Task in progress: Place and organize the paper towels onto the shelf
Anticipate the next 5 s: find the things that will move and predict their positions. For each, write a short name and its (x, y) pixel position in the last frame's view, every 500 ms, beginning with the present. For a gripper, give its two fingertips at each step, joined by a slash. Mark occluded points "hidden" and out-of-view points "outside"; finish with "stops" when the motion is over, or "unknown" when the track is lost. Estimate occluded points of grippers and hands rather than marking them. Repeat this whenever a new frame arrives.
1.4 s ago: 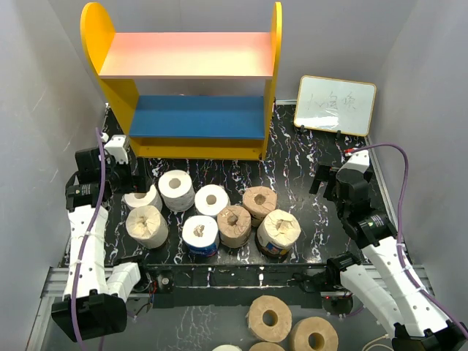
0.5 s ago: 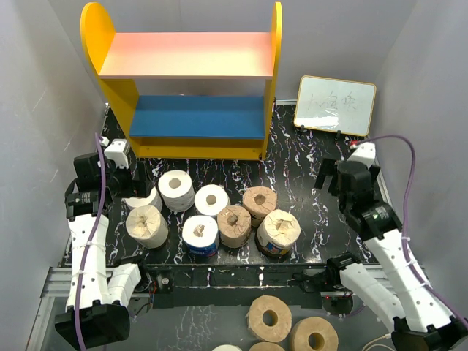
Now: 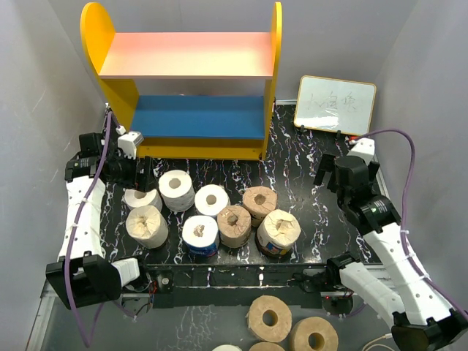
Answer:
white dotted paper roll: (176, 190) (176, 190) (176, 190) (176, 190) (176, 190) (176, 190) (176, 190) (176, 190) (171, 180) (168, 150) (169, 134)
robot's left gripper: (138, 179)/(159, 185) (173, 179)/(187, 198) (168, 180)/(182, 202) (168, 190)/(180, 214) (172, 186)/(184, 209) (175, 184)/(185, 204) (176, 187)/(183, 200) (179, 191)/(180, 193) (172, 182)/(173, 184) (169, 143)/(171, 145) (167, 131)/(168, 134)

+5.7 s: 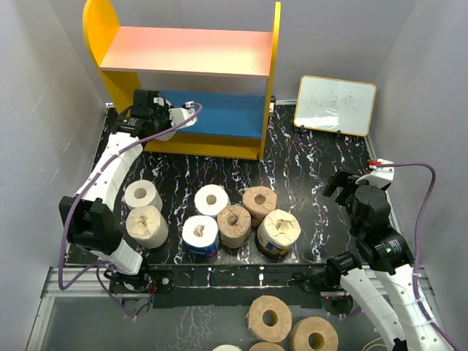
white dotted paper roll: (162, 121) (154, 107) (148, 102) hidden (147, 96) stops
plain white paper roll: (143, 199) (143, 199) (143, 199) (143, 199) (143, 199) (143, 199) (143, 199) (143, 199) (143, 199) (154, 179) (171, 145)
robot's left gripper: (159, 120)/(160, 124) (148, 110)/(150, 114) (145, 108)/(146, 111) (137, 86)/(149, 109) (133, 128)/(144, 155) (139, 194)/(153, 213) (144, 190)/(159, 201) (146, 192)/(158, 199) (149, 199)/(153, 201) (150, 174)/(152, 176) (169, 146)/(170, 150)

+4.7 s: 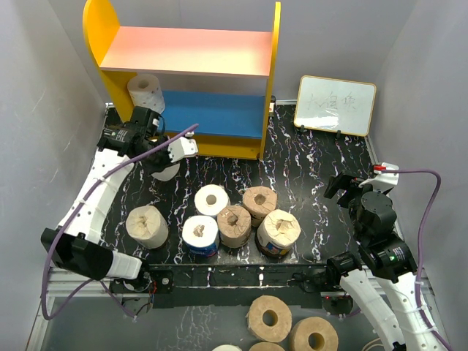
plain white paper roll: (163, 162) (177, 130) (179, 112) (180, 102) stops
white paper roll with loose end: (213, 204) (213, 204) (213, 204) (213, 204) (213, 204) (213, 204) (213, 204) (213, 204) (212, 203) (212, 202) (214, 186)
robot's left gripper: (160, 165)/(161, 168) (178, 126)/(178, 129) (177, 119)/(178, 122) (177, 95)/(182, 118) (179, 104)/(189, 128) (186, 198)/(179, 226) (202, 202)/(186, 221) (211, 197)/(195, 213) (209, 201)/(199, 212) (206, 206)/(202, 210) (215, 181)/(212, 186)

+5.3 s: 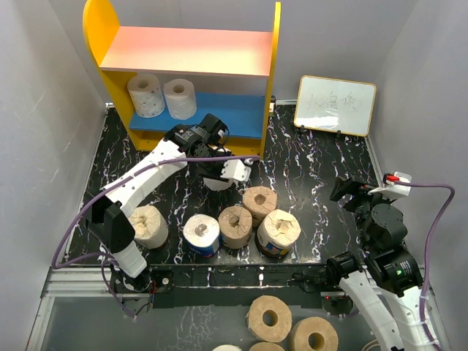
white paper roll with loose end: (218, 169) (215, 123) (211, 112) (211, 106) stops
robot's left gripper: (217, 169)/(215, 175) (215, 130)/(215, 137) (207, 114)/(207, 120) (209, 99)/(212, 124) (206, 102)/(209, 132) (186, 205)/(177, 234) (190, 226)/(179, 254) (200, 222)/(189, 249) (201, 231)/(189, 252) (203, 232)/(195, 246) (204, 237)/(203, 239)

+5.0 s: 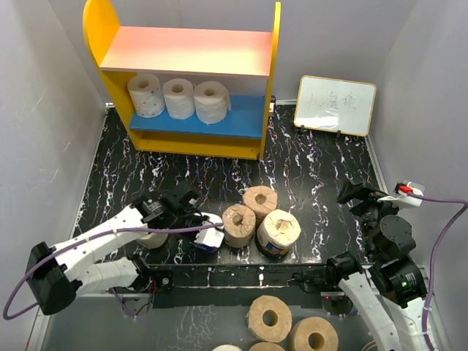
blue and white wrapped roll: (206, 233) (218, 190) (230, 149) (241, 117) (244, 117) (245, 115) (245, 113) (244, 110) (241, 114) (223, 149) (216, 163)
robot's left gripper: (204, 236)/(203, 239) (202, 202)/(201, 205) (241, 151)/(240, 154) (242, 122)/(242, 125) (248, 115)/(248, 124) (249, 100)/(250, 113) (245, 97)/(248, 123) (242, 95)/(246, 120) (237, 105)/(243, 130) (191, 123)/(203, 151) (199, 162)/(203, 188)

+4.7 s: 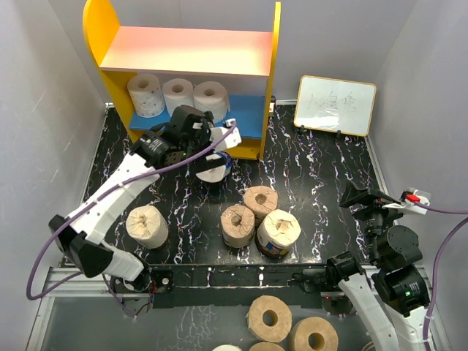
blue and white wrapped roll: (214, 165) (218, 160) (219, 159) (219, 159) (219, 159) (221, 155) (229, 138) (238, 120) (243, 110) (246, 105) (246, 105)
robot's left gripper: (200, 132)/(209, 159) (196, 173)/(199, 199) (206, 158)/(210, 184) (214, 155)/(217, 178) (218, 154)/(220, 175) (220, 160)/(220, 161) (223, 144)/(223, 146) (233, 120)/(233, 123) (242, 114)/(242, 117) (246, 105)/(247, 111) (244, 92)/(248, 119)

